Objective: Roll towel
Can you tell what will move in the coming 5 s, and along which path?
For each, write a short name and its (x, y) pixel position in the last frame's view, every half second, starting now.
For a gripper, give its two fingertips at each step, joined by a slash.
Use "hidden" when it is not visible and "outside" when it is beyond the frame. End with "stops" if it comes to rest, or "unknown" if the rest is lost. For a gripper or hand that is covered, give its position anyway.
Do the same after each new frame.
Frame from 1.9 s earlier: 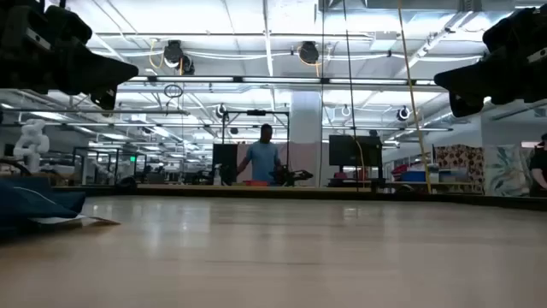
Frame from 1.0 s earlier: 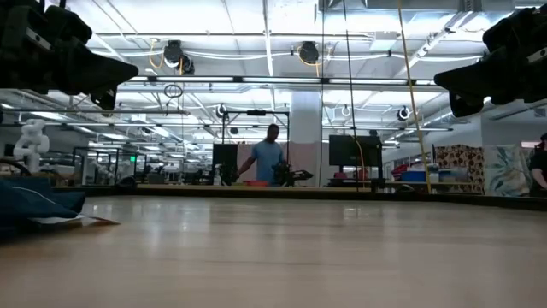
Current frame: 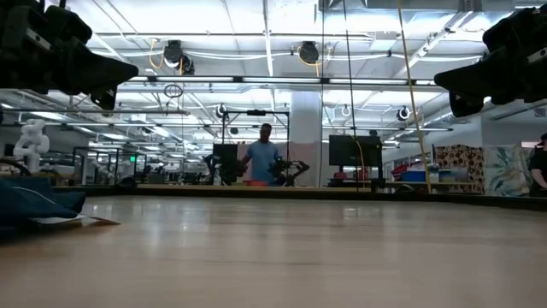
dark blue towel: (36, 205) (36, 205) (36, 205) (36, 205) (36, 205) (36, 205) (36, 205) (36, 205) (36, 205) (36, 205) (54, 196)
robot's left gripper: (135, 72)/(135, 72) (135, 72)/(135, 72) (135, 72)/(135, 72) (135, 72)/(135, 72) (135, 72)/(135, 72) (135, 72)/(135, 72) (137, 72)/(136, 71) (136, 56)/(136, 56) (115, 71)/(109, 63) (54, 157)/(27, 146) (43, 187)/(7, 183)
robot's right gripper: (437, 87)/(437, 87) (437, 87)/(437, 87) (437, 86)/(437, 86) (437, 85)/(437, 85) (436, 51)/(436, 51) outside outside (318, 88)/(318, 88) (290, 158)/(290, 158) (282, 151)/(282, 151) (281, 147)/(281, 147)

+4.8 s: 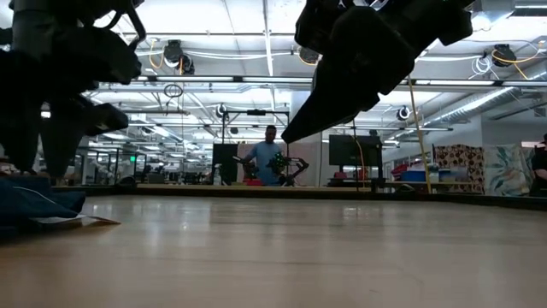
dark blue towel: (36, 205) (82, 181) (129, 157) (175, 133) (182, 122) (194, 120) (229, 127) (254, 132) (274, 136) (287, 143) (293, 157)
robot's left gripper: (55, 176)/(23, 168) (25, 185)/(22, 185) (130, 52)/(129, 51) outside outside outside (233, 3)/outside (210, 126)/(210, 125) (215, 167)/(215, 168) (251, 19)/(251, 18) (231, 129)/(217, 109)
robot's right gripper: (282, 148)/(282, 148) (281, 147)/(281, 147) (243, 81)/(243, 81) (227, 11)/(235, 27) outside outside outside (358, 28)/(358, 28) (369, 40)/(368, 40) (363, 52)/(363, 52) (359, 41)/(359, 41)

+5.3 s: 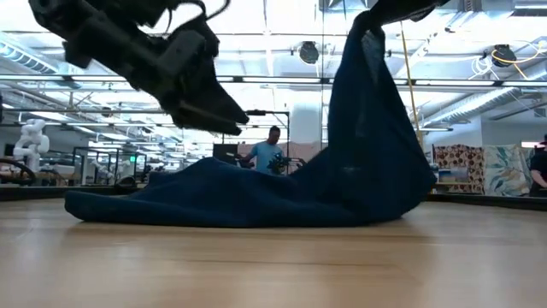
dark blue towel: (299, 168) (304, 169) (308, 170) (303, 163) (261, 120) (261, 139) (273, 134) (292, 127) (286, 127) (329, 158) (376, 171)
robot's left gripper: (241, 133)/(248, 120) (261, 149)/(269, 139) (287, 172)/(299, 163) (314, 132)/(314, 131) outside (226, 57)/(226, 56) outside outside outside (280, 71)/(277, 65) (179, 189)/(163, 185)
robot's right gripper: (362, 34)/(362, 34) (400, 34)/(400, 34) (401, 63)/(401, 63) (399, 66)/(399, 66) (387, 33)/(387, 33) (392, 16)/(392, 16) outside outside outside (370, 0)/(370, 1) (429, 31)/(429, 32)

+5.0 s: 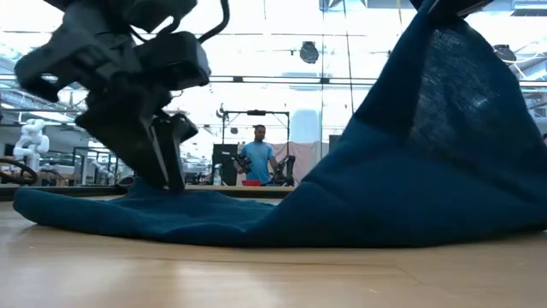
dark blue towel: (376, 171) (380, 171) (366, 164) (346, 162) (356, 168) (360, 169) (357, 168) (352, 167) (322, 172) (289, 184) (273, 191)
robot's left gripper: (179, 189)/(163, 185) (198, 180)/(188, 180) (212, 192)/(207, 195) (205, 152)/(199, 152) (137, 150)/(121, 152) (133, 162)/(123, 169) (153, 172)/(143, 180) (157, 161)/(156, 161) (122, 107)/(122, 107) (48, 137)/(47, 137) (58, 119)/(57, 119)
robot's right gripper: (429, 31)/(429, 32) (428, 38)/(427, 38) (415, 40)/(415, 40) (378, 52)/(378, 52) (393, 67)/(393, 67) (397, 67)/(397, 67) (397, 67)/(397, 67) (400, 71)/(400, 71) (483, 82)/(480, 83) outside outside

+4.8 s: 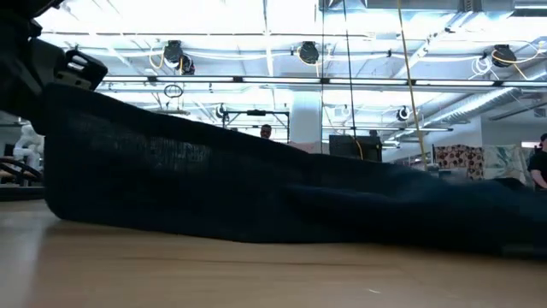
dark blue towel: (273, 190) (273, 192) (273, 192) (273, 192) (273, 197) (273, 202) (274, 205) (280, 190) (306, 125) (311, 90) (310, 101)
robot's left gripper: (52, 118)/(51, 118) (66, 118)/(65, 117) (67, 116)/(66, 116) (67, 116)/(66, 116) (65, 122)/(64, 122) (67, 122)/(66, 121) (73, 118)/(72, 117) (99, 81)/(98, 81) outside outside outside

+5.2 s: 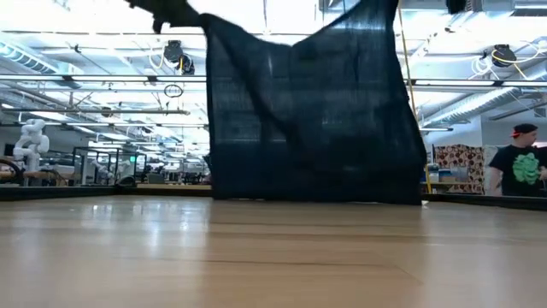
dark blue towel: (312, 113) (298, 110) (290, 131) (289, 117) (272, 139) (270, 177) (256, 190) (262, 182) (270, 157) (273, 124) (273, 143)
robot's left gripper: (207, 22)/(207, 22) outside (121, 24)/(120, 23) outside (32, 64)/(31, 63) (89, 114)/(89, 113) (73, 129)/(73, 129) (79, 114)/(78, 114) outside outside outside
robot's right gripper: outside outside (443, 32)/(443, 32) outside outside (459, 114)/(459, 114) (462, 178)/(462, 178) (477, 166)/(477, 166) outside outside outside

